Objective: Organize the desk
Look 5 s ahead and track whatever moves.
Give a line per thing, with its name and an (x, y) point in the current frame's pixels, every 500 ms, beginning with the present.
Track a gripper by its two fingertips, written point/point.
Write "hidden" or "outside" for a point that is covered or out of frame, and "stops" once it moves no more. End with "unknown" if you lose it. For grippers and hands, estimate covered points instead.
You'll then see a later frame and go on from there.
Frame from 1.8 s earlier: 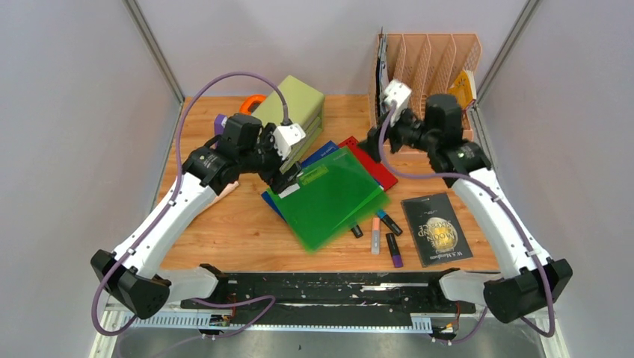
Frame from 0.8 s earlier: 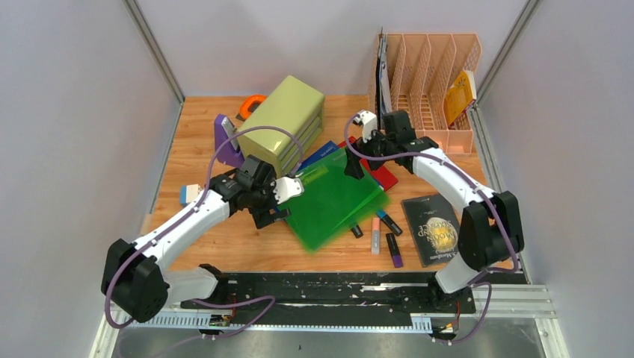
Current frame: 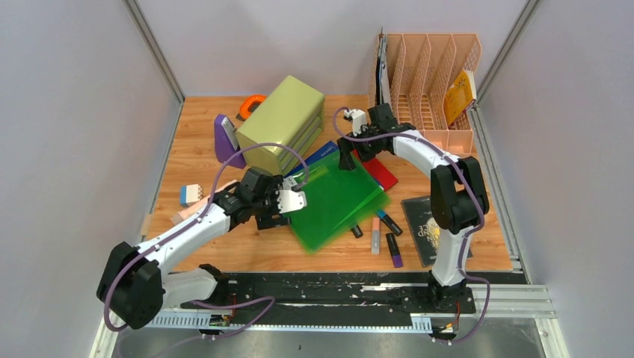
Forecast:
robot's left gripper: (270, 191)/(275, 218) (273, 187)/(279, 213) (275, 189)/(282, 215) (266, 198)/(270, 225) (272, 200)/(274, 227) (274, 199)/(277, 226) (271, 203)/(275, 230) (271, 203)/(275, 230) (270, 204)/(275, 230) (269, 203)/(274, 230) (263, 205)/(267, 233)
robot's right gripper: (341, 168)/(359, 156) (340, 173)/(356, 163) (339, 171)/(353, 162) (339, 168)/(355, 158) (339, 173)/(354, 164) (338, 171)/(351, 164) (345, 162)/(350, 159) (345, 158)/(346, 157) (347, 165)/(348, 163) stops

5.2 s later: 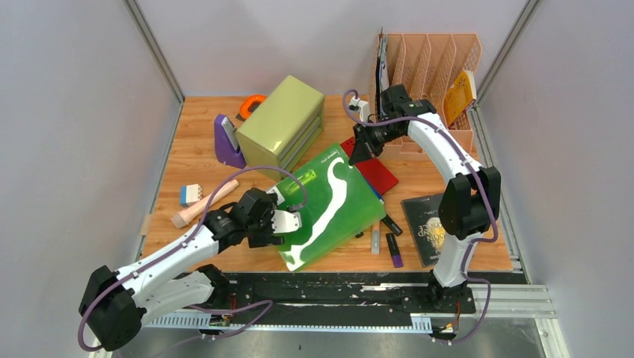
green plastic folder: (325, 206) (327, 207) (327, 209) (325, 211) (324, 213) (322, 215) (321, 217) (329, 204) (339, 164) (336, 117) (328, 104)
robot's left gripper: (261, 206)/(265, 233) (258, 210)/(261, 238) (280, 185)/(287, 214) (293, 160)/(304, 186) (315, 153)/(321, 176) (325, 163)/(327, 178) (326, 171)/(326, 171) (324, 168)/(324, 168) (322, 115)/(322, 115) (309, 66)/(309, 66) (309, 64)/(309, 64)
robot's right gripper: (350, 163)/(350, 163) (351, 162)/(351, 162) (350, 162)/(350, 162) (349, 163)/(349, 163) (345, 166)/(345, 166) (342, 167)/(342, 167) (341, 167)/(342, 166) (341, 146)/(350, 128) (351, 121)/(367, 100) (339, 103)/(359, 85) (304, 125)/(324, 108)

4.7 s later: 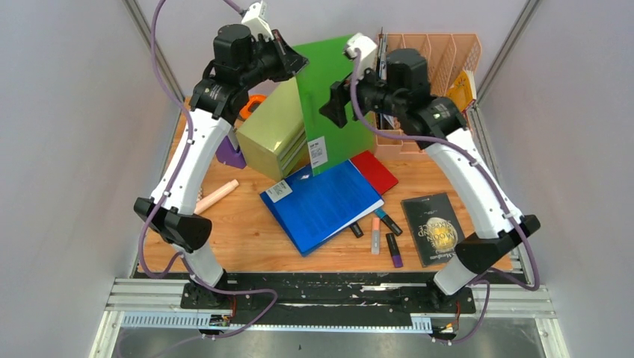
green plastic folder: (335, 103) (324, 104) (314, 106) (337, 113) (359, 119) (374, 124) (382, 129) (389, 132) (391, 129) (389, 129) (383, 133)
robot's left gripper: (308, 59)/(308, 59) (310, 66)/(310, 66) (304, 78)/(306, 76) (294, 68)/(319, 72) (292, 99)/(316, 110) (313, 127)/(332, 131) (331, 130)/(345, 130) (346, 137)/(356, 134) (352, 135)/(356, 132) (348, 136)/(348, 136) (346, 135)/(346, 135)
robot's right gripper: (322, 109)/(341, 92) (306, 125)/(326, 108) (327, 118)/(328, 117) (345, 102)/(347, 100) (376, 96)/(378, 95) (401, 97)/(403, 97) (411, 105)/(412, 106) (411, 109)/(411, 110) (412, 110)/(412, 111) (413, 113)/(413, 113) (403, 125)/(405, 124)

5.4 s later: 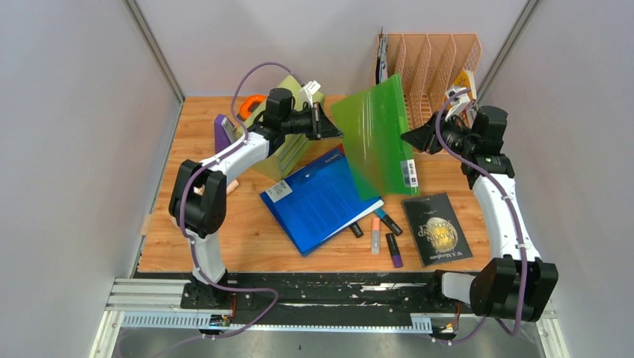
green plastic folder: (377, 136) (383, 147) (384, 149) (380, 134) (375, 128) (379, 126) (381, 125) (384, 130) (385, 136) (380, 139) (376, 146)
robot's left gripper: (345, 135)/(345, 135) (348, 137)/(348, 137) (349, 142)/(349, 142) (341, 137)/(349, 142) (328, 125)/(341, 133) (311, 115)/(327, 119) (315, 116)/(328, 116) (341, 130)/(349, 127) (348, 128)/(351, 123) (346, 123)/(346, 123) (349, 129)/(349, 129)
robot's right gripper: (401, 135)/(404, 135) (404, 138)/(409, 137) (408, 140)/(410, 140) (411, 127)/(412, 126) (403, 118)/(404, 118) (411, 109)/(412, 109) (412, 105)/(412, 105) (410, 112)/(410, 112) (412, 114)/(412, 115) (413, 120)/(413, 121) (404, 133)/(406, 133)

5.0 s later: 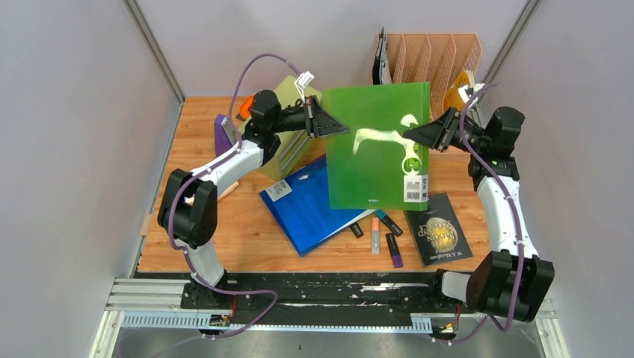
green plastic folder: (376, 146) (376, 152) (376, 156) (373, 153) (371, 151) (382, 134) (402, 108) (447, 58) (468, 43) (448, 51) (445, 50)
robot's left gripper: (349, 129)/(349, 129) (351, 133)/(351, 133) (350, 134)/(350, 134) (345, 129)/(345, 129) (344, 127)/(344, 127) (343, 127)/(344, 128) (322, 114)/(332, 121) (303, 102)/(318, 112) (294, 105)/(311, 116) (292, 111)/(310, 121) (292, 113)/(310, 123)
robot's right gripper: (404, 132)/(406, 133) (400, 139)/(402, 138) (401, 144)/(404, 141) (401, 150)/(404, 146) (401, 148)/(403, 145) (400, 150)/(401, 148) (421, 117)/(424, 115) (463, 71)/(468, 70) (481, 53)/(486, 53) (455, 59)/(460, 58) (453, 57)/(457, 57)

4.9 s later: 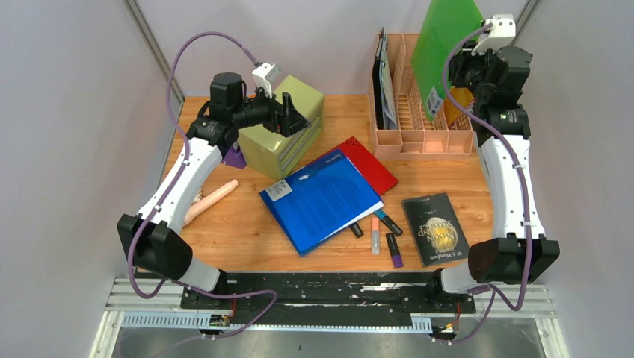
green plastic folder: (446, 49) (441, 51) (424, 53) (419, 63) (417, 67) (416, 70) (413, 76) stops
robot's left gripper: (292, 113)/(310, 123) (292, 113)/(310, 123) (293, 113)/(311, 123) (294, 115)/(311, 124) (294, 115)/(311, 123) (294, 116)/(312, 124) (283, 125)/(303, 136) (257, 168)/(275, 188) (258, 188)/(274, 206) (256, 185)/(272, 201) (263, 192)/(277, 207)
robot's right gripper: (451, 58)/(456, 58) (447, 59)/(452, 59) (426, 63)/(431, 63) (419, 81)/(423, 81) (419, 77)/(423, 77) (416, 86)/(420, 86) (402, 97)/(432, 94) (365, 159)/(386, 137) (344, 209)/(357, 185) (345, 214)/(357, 191) (342, 217)/(353, 194)

